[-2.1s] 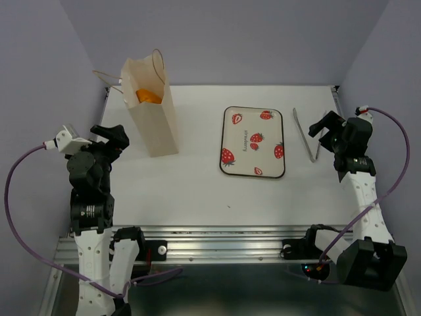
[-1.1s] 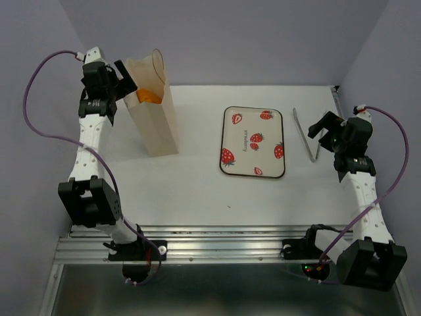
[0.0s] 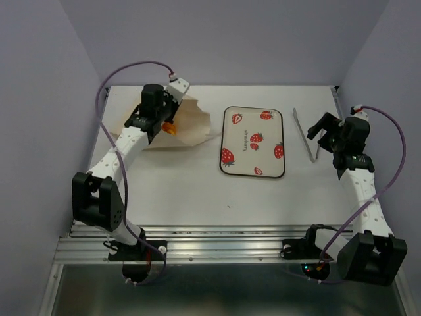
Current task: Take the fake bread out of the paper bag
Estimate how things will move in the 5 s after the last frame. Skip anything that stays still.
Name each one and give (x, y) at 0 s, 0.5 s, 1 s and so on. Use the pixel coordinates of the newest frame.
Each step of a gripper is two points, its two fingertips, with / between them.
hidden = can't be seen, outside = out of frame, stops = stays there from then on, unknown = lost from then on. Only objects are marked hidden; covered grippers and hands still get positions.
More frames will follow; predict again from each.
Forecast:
paper bag: (164, 122) (170, 139) (174, 143) (173, 146) (172, 148) (172, 148) (172, 149) (175, 153) (178, 154) (181, 150) (184, 148)
long braided bread: (157, 124) (168, 142) (171, 147) (170, 150) (170, 153) (170, 153) (171, 153) (177, 155) (182, 155) (185, 152) (188, 150)
metal tongs: (311, 135) (311, 135) (311, 135) (311, 135) (311, 134) (312, 133) (313, 129) (304, 127) (286, 143) (268, 164) (249, 185)
robot's left gripper: (171, 107)/(171, 107) (187, 128)/(187, 128) (188, 134)/(188, 134) (187, 142)/(187, 142) (186, 143)/(186, 143) (186, 142)/(186, 142) (185, 141)/(185, 141) (186, 140)/(186, 140) (188, 141)/(188, 141) (194, 142)/(194, 142) (197, 140)/(197, 140)
robot's right gripper: (310, 129)/(329, 140) (306, 135)/(325, 146) (302, 151)/(323, 154) (304, 147)/(325, 148) (304, 142)/(324, 144) (306, 136)/(319, 138) (310, 135)/(312, 135) (294, 131)/(299, 133) (281, 147)/(287, 148) (265, 170)/(269, 169) (247, 191)/(250, 189)

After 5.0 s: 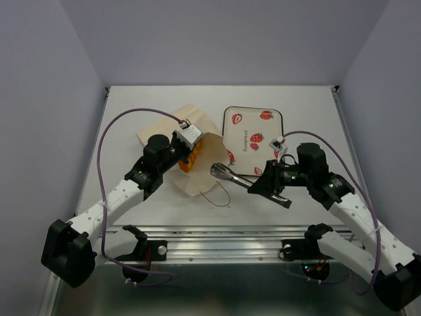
long braided bread: (188, 150) (189, 149) (189, 149) (188, 148) (187, 147) (185, 146) (187, 146) (191, 146) (199, 150) (209, 159) (228, 177)
metal tongs: (249, 185) (227, 179) (218, 164) (214, 165) (210, 163) (207, 161) (210, 161) (217, 161) (228, 167) (243, 177) (266, 195)
robot's right gripper: (247, 191)/(250, 189) (223, 183)/(230, 183) (212, 167)/(221, 168) (206, 169)/(216, 171) (202, 167)/(212, 170) (202, 166)/(207, 167) (206, 162)/(212, 164) (212, 163)/(218, 164) (222, 170)/(227, 170) (237, 182)/(242, 181) (260, 200)/(266, 200)

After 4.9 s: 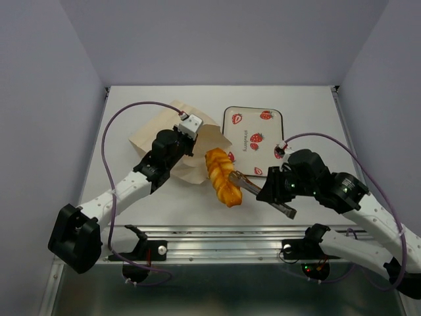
long braided bread: (223, 177) (245, 173) (258, 154) (258, 121) (266, 114) (266, 136) (265, 141) (268, 141) stops
metal tongs: (261, 194) (282, 197) (286, 182) (277, 151) (283, 136) (287, 154) (288, 159) (289, 160) (290, 158) (293, 154) (293, 148)
robot's right gripper: (255, 198)/(261, 197) (278, 200)/(285, 200) (281, 182)/(288, 183) (270, 148)/(278, 148) (277, 134)/(284, 135) (281, 157)/(287, 159) (282, 160)/(288, 162) (284, 161)/(290, 163) (284, 159)/(291, 162) (284, 156)/(294, 160) (287, 147)/(297, 149)

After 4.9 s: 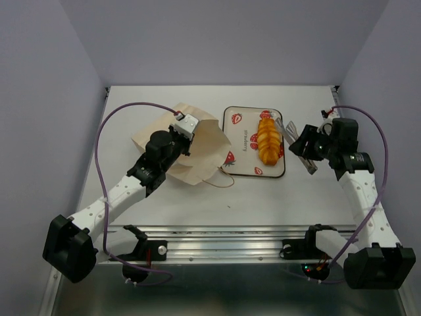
metal tongs: (296, 145) (271, 169) (250, 184) (227, 172) (212, 163) (207, 159) (203, 161) (199, 163) (195, 163) (198, 164) (200, 163)
robot's left gripper: (193, 131)/(193, 131) (197, 137)/(197, 137) (198, 138)/(198, 138) (198, 139)/(198, 139) (199, 138)/(199, 138) (200, 138)/(200, 138) (201, 137)/(201, 137) (202, 139)/(202, 139) (204, 144)/(204, 144) (203, 149)/(203, 149) (203, 153)/(203, 153)
robot's right gripper: (289, 147)/(299, 150) (269, 170)/(274, 168) (249, 192)/(252, 188) (219, 182)/(227, 178) (204, 162)/(215, 162) (200, 156)/(211, 159) (195, 161)/(205, 165) (191, 161)/(202, 166) (185, 158)/(195, 162) (190, 161)/(199, 164) (190, 159)/(197, 164)

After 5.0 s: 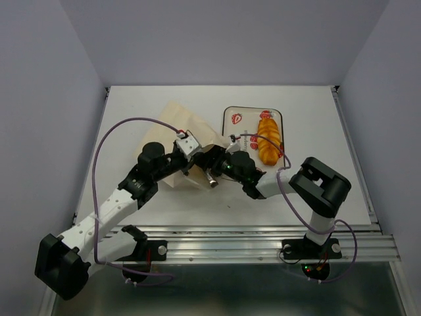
small croissant: hidden hidden hidden hidden (201, 142) (211, 150) (226, 157) (244, 145) (257, 123) (241, 118) (234, 120)
metal tongs: (200, 163) (195, 167) (193, 166) (202, 166) (217, 166) (231, 172) (248, 180) (260, 170) (264, 145) (254, 134) (251, 132)
robot's left gripper: (204, 153)/(204, 153) (204, 154)/(204, 154) (207, 156)/(207, 156) (206, 152)/(206, 152) (201, 145)/(201, 145) (197, 142)/(197, 142) (196, 141)/(196, 141) (195, 140)/(195, 140) (191, 136)/(191, 136) stops
robot's right gripper: (190, 160)/(198, 164) (187, 160)/(195, 165) (189, 164)/(193, 167) (197, 164)/(201, 166) (213, 165)/(217, 167) (229, 175)/(234, 176) (246, 183)/(250, 184) (259, 176)/(265, 177) (261, 148)/(268, 150) (247, 138)/(252, 140) (252, 136)/(257, 138)

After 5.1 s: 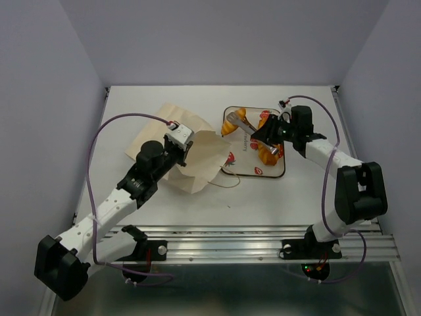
paper bag: (178, 147) (182, 154) (180, 154) (182, 154) (184, 154) (187, 154) (190, 153) stops
metal tongs: (251, 132) (259, 129) (257, 128) (259, 127) (263, 128) (270, 131) (272, 155) (269, 172) (258, 179) (240, 181) (223, 177)
robot's left gripper: (192, 141)/(192, 141) (196, 150)/(196, 150) (195, 152)/(195, 152) (195, 149)/(195, 149) (195, 149)/(195, 149) (198, 150)/(198, 150) (201, 150)/(201, 150) (203, 151)/(203, 151) (203, 150)/(203, 150) stops
robot's right gripper: (251, 136)/(256, 137) (257, 133)/(262, 134) (257, 132)/(261, 134) (256, 132)/(264, 136) (260, 129)/(269, 133) (268, 125)/(275, 128) (271, 163)/(277, 163) (270, 185)/(273, 181) (258, 190)/(261, 186) (240, 191)/(245, 187) (221, 184)/(229, 179)

